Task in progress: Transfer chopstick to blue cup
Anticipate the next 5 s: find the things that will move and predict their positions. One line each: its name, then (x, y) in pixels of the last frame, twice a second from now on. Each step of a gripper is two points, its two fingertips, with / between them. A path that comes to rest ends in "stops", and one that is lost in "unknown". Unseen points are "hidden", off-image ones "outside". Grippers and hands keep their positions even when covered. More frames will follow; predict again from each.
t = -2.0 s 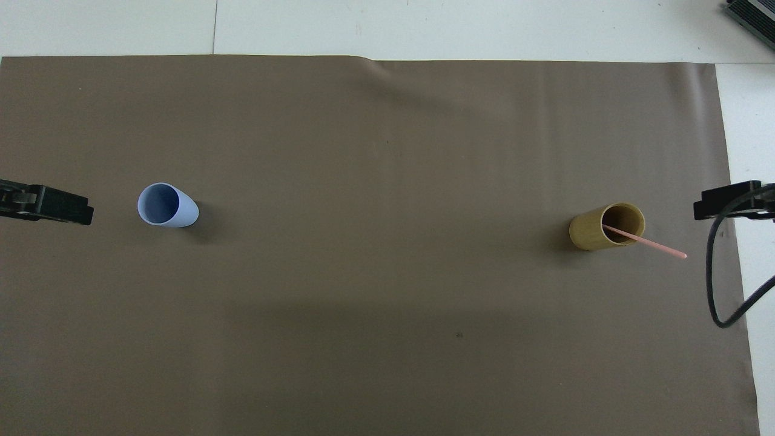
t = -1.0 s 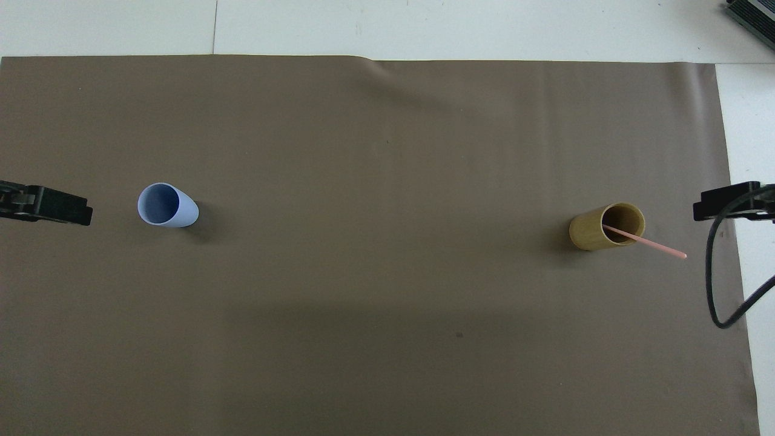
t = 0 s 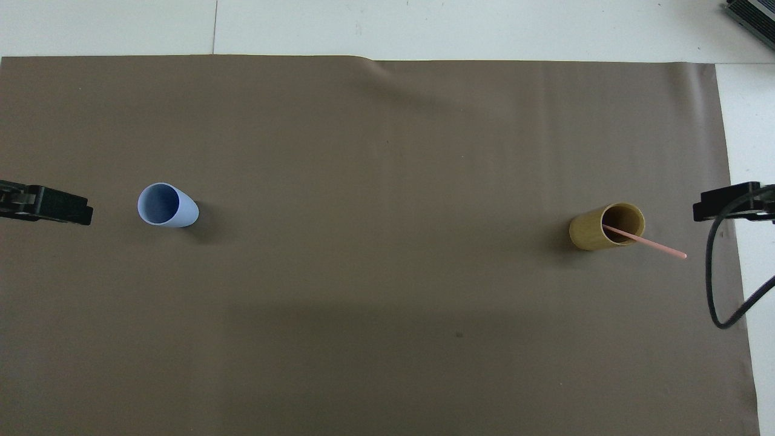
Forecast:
blue cup: (168, 206) (168, 206) (168, 206) (168, 206) (168, 206) (168, 206) (168, 206) (170, 206) (204, 208) (322, 231) (384, 266)
robot's left gripper: (81, 215)/(5, 208) (81, 211)/(5, 204) (81, 210)/(5, 203) (99, 191)/(32, 187) (129, 183)/(72, 181) (150, 187)/(100, 188) (167, 198)/(126, 199) (161, 206)/(148, 206) (177, 210)/(175, 211) (313, 234)/(311, 234) (364, 263)/(362, 263)
robot's right gripper: (774, 214)/(700, 212) (774, 214)/(700, 212) (774, 214)/(700, 212) (774, 214)/(700, 212) (774, 214)/(700, 212) (774, 214)/(700, 212) (774, 214)/(700, 212) (774, 214)/(700, 212) outside/(703, 217) (764, 223)/(693, 222) (755, 222)/(685, 222)

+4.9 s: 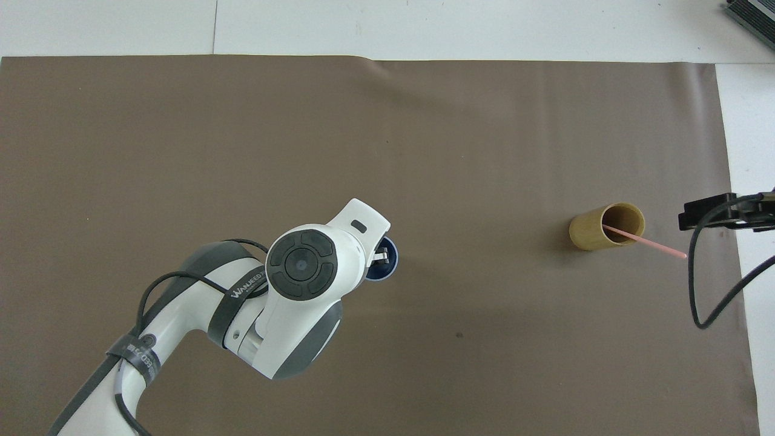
blue cup: (377, 259) (405, 284) (412, 288) (408, 293) stops
pink chopstick: (637, 239) (637, 239) (637, 239) (637, 239) (637, 239) (636, 239) (635, 240) (637, 241) (658, 241) (668, 256) (627, 281)
robot's left gripper: (357, 258)/(355, 258) (384, 282)/(382, 283) (403, 282)/(373, 286) (381, 288)/(330, 293) (285, 240)/(229, 242) (159, 176)/(90, 173) (89, 190)/(13, 185) (81, 219)/(6, 216) stops
robot's right gripper: (755, 222)/(685, 221) (752, 222)/(683, 227) (748, 221)/(682, 233) (725, 225)/(680, 262) (687, 236)/(655, 276) (679, 240)/(652, 276) (665, 257)/(662, 261) (666, 257)/(664, 259) (699, 259)/(696, 262) (766, 288)/(763, 291) (677, 314)/(673, 317)

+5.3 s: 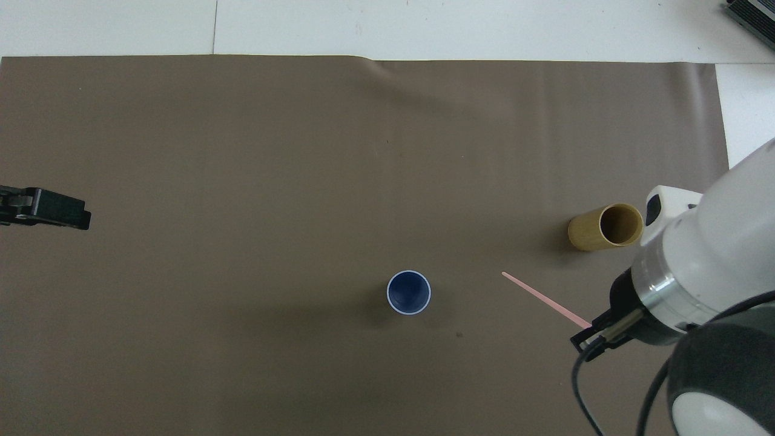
pink chopstick: (550, 302) (447, 313) (419, 316) (417, 316) (417, 310) (421, 312) stops
robot's right gripper: (590, 343)/(587, 345) (468, 364)/(465, 365) (427, 361)/(423, 362) (436, 355)/(432, 356) (428, 334)/(423, 335) (458, 311)/(415, 320) (544, 236)/(488, 241) (655, 221)/(593, 216) (755, 239)/(690, 235) outside/(726, 211) outside/(715, 215)

